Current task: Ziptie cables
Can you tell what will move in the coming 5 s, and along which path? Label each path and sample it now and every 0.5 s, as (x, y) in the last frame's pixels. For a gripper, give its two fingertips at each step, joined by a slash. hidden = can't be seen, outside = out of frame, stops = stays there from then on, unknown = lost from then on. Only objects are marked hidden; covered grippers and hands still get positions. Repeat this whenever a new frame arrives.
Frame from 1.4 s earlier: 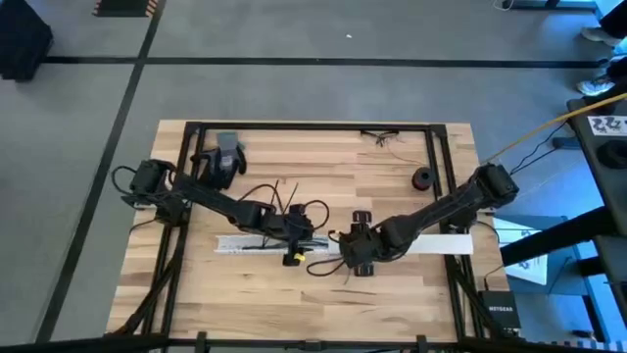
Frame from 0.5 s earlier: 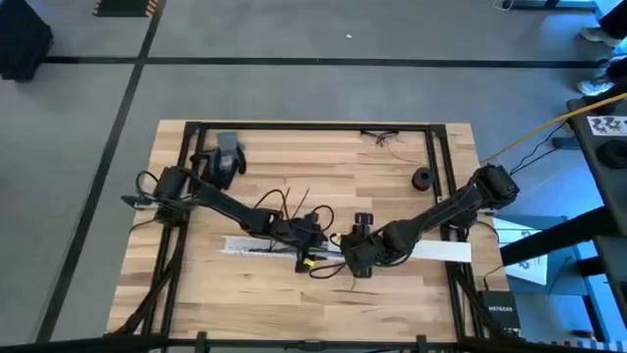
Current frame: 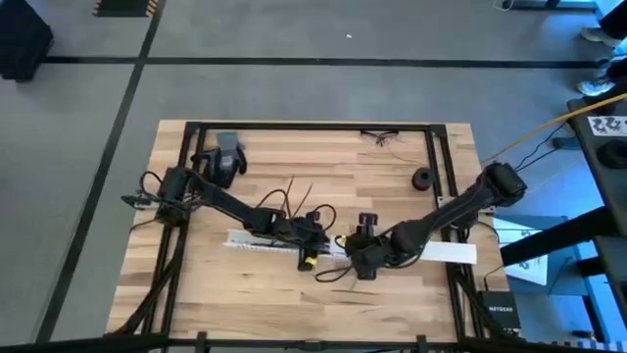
white slotted cable duct: (289, 244) (286, 245) (282, 246) (280, 247) (280, 246) (280, 246) (279, 244) (276, 243) stops
flat white duct cover: (406, 249) (407, 254) (409, 259) (409, 262) (405, 263) (402, 262) (398, 258) (394, 257) (392, 257) stops
left gripper: (326, 253)/(327, 243) (325, 255)/(327, 244) (325, 256)/(326, 245) (324, 257)/(326, 245) (324, 257)/(326, 246) (324, 257)/(326, 246) (323, 257)/(325, 246) (319, 258)/(321, 245) (312, 256)/(315, 243) (313, 260)/(316, 247) (315, 262)/(317, 250)
right gripper: (349, 253)/(350, 239) (350, 256)/(352, 242) (352, 258)/(354, 245) (352, 260)/(355, 246) (349, 261)/(352, 247) (347, 261)/(350, 247) (344, 260)/(346, 246) (341, 260)/(343, 246) (340, 260)/(342, 246) (339, 263)/(341, 249) (339, 265)/(341, 250)

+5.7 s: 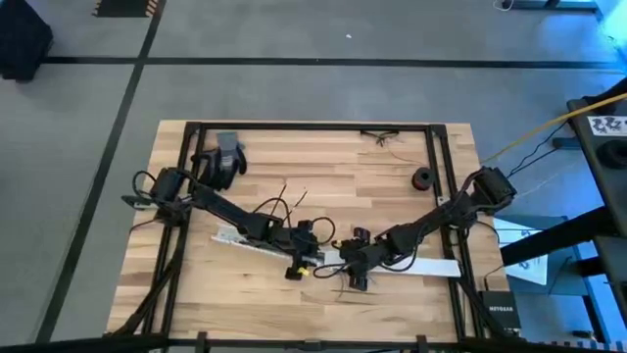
flat white duct cover: (393, 264) (393, 261) (393, 262) (392, 262) (389, 264) (383, 266) (378, 266) stops

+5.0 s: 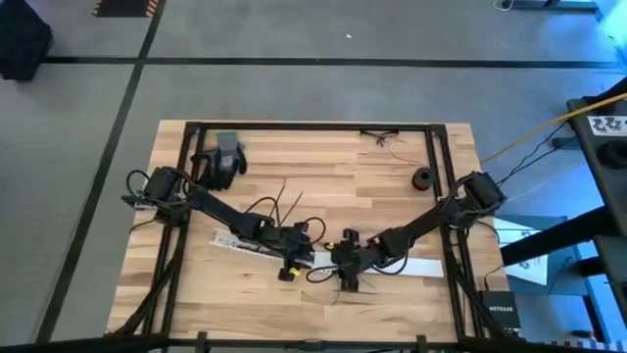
flat white duct cover: (378, 264) (372, 267) (372, 268) (372, 268) (374, 273) (375, 276) (376, 270) (378, 274) (378, 276) (375, 275) (372, 274)

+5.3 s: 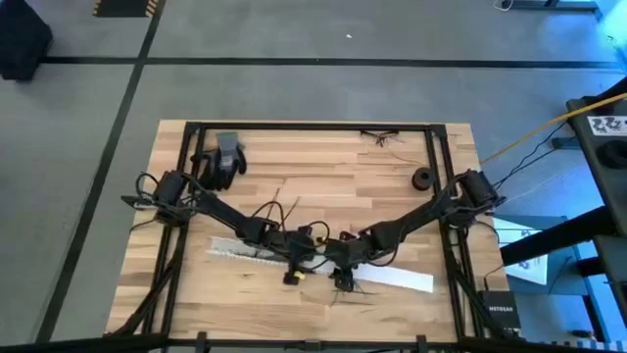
white slotted cable duct: (269, 255) (269, 253) (269, 252) (268, 252) (266, 254) (265, 254) (262, 257) (259, 259) (259, 259) (254, 258) (250, 257)
flat white duct cover: (370, 273) (370, 271) (369, 269) (368, 269) (368, 269) (367, 268) (362, 266) (358, 263) (357, 261) (352, 259) (348, 257)
left gripper: (308, 269)/(312, 255) (305, 265)/(309, 251) (302, 261)/(306, 247) (294, 260)/(298, 246) (285, 268)/(289, 254) (287, 268)/(290, 255) (286, 269)/(289, 257) (285, 270)/(288, 259) (285, 270)/(288, 259) (283, 268)/(286, 258) (282, 266)/(285, 255)
right gripper: (327, 273)/(330, 258) (327, 271)/(330, 256) (326, 269)/(329, 255) (326, 269)/(329, 255) (326, 269)/(329, 255) (325, 269)/(328, 255) (322, 269)/(324, 254) (318, 269)/(319, 254) (317, 267)/(318, 252) (315, 264)/(317, 249) (313, 262)/(315, 248)

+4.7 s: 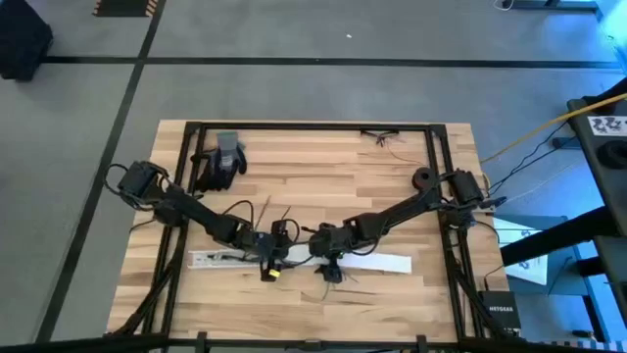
flat white duct cover: (349, 259) (347, 256) (346, 253) (344, 250) (342, 248) (340, 245) (336, 242) (335, 245) (340, 244) stops
left gripper: (282, 268)/(285, 257) (283, 265)/(285, 254) (283, 262)/(284, 251) (284, 260)/(284, 248) (285, 260)/(285, 248) (287, 260)/(287, 247) (281, 255)/(280, 244) (273, 254)/(273, 242) (270, 260)/(270, 248) (273, 265)/(275, 252) (280, 265)/(283, 253)

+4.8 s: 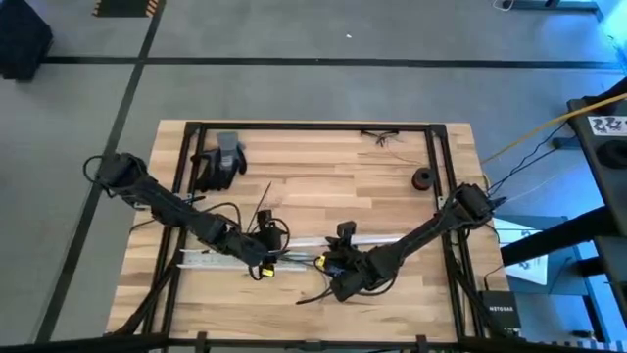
flat white duct cover: (345, 240) (342, 248) (343, 257) (342, 250) (343, 242) (343, 241) (342, 240) (344, 237) (354, 231) (365, 231) (370, 256)
left gripper: (279, 266)/(282, 253) (280, 265)/(284, 252) (284, 256)/(289, 244) (287, 244)/(292, 233) (292, 233)/(297, 225) (294, 233)/(299, 225) (293, 232)/(298, 224) (290, 234)/(294, 224) (289, 238)/(292, 227) (287, 244)/(290, 233) (281, 266)/(284, 253)
right gripper: (311, 262)/(315, 247) (305, 254)/(309, 243) (314, 256)/(318, 244) (314, 249)/(318, 236) (308, 240)/(312, 227) (307, 239)/(311, 226) (307, 239)/(311, 226) (309, 239)/(312, 223) (310, 240)/(312, 222) (315, 241)/(316, 226) (318, 266)/(318, 251)

